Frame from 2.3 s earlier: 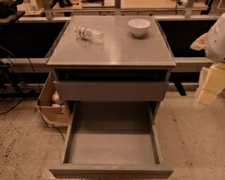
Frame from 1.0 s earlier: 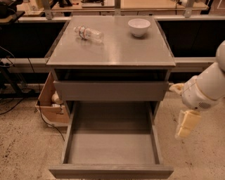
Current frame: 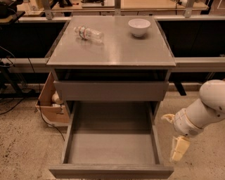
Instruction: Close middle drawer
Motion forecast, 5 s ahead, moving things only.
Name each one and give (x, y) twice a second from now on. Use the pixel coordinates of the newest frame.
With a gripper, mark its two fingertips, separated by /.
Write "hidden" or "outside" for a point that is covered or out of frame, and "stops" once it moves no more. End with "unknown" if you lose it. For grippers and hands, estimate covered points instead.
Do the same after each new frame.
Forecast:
grey cabinet drawer: (111, 142) (111, 142) (111, 142) (111, 142) (111, 142) (111, 142) (111, 139) (112, 136) (112, 134) (111, 133) (111, 132)
robot gripper: (162, 118)/(173, 161) (160, 127)/(170, 169) (158, 135)/(167, 177) (152, 141)/(162, 179) (145, 143)/(156, 179) (140, 147)/(150, 179) (138, 152)/(145, 172) (137, 153)/(139, 164) (135, 151)/(136, 160) (133, 148)/(133, 157) (123, 140)/(125, 154)

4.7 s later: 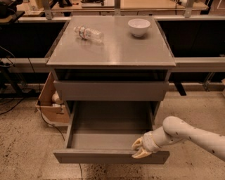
grey cabinet drawer: (111, 133) (111, 132) (111, 132) (111, 132) (111, 132) (111, 131) (111, 128) (111, 126) stops
robot gripper: (132, 148)/(133, 156) (120, 136)/(124, 155) (112, 124)/(122, 158) (114, 123)/(124, 159) (114, 126)/(123, 158) (114, 132)/(121, 155) (115, 140)/(116, 147) (115, 139)/(115, 143) (117, 140)/(117, 142) (131, 142)/(131, 145) (134, 144)/(135, 146)

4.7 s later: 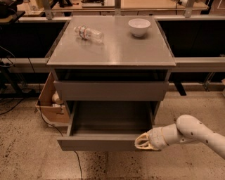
grey cabinet drawer: (111, 126) (111, 126) (111, 126) (111, 126) (112, 124) (112, 121) (112, 118) (112, 116) (112, 115) (112, 114) (112, 112)
robot gripper: (135, 143)/(135, 146) (134, 144)/(135, 147) (135, 146)/(136, 148) (137, 147)/(137, 149) (136, 144)/(136, 146) (133, 139)/(132, 141) (129, 134)/(129, 136) (126, 129)/(125, 131) (122, 128)/(122, 130) (119, 126)/(118, 128) (115, 123)/(114, 125)

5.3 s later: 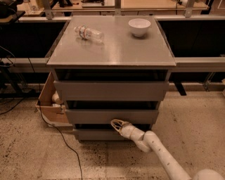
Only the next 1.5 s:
robot gripper: (112, 121)/(111, 123) (110, 120)/(108, 122) (116, 122)/(115, 124) (123, 124)/(122, 127)

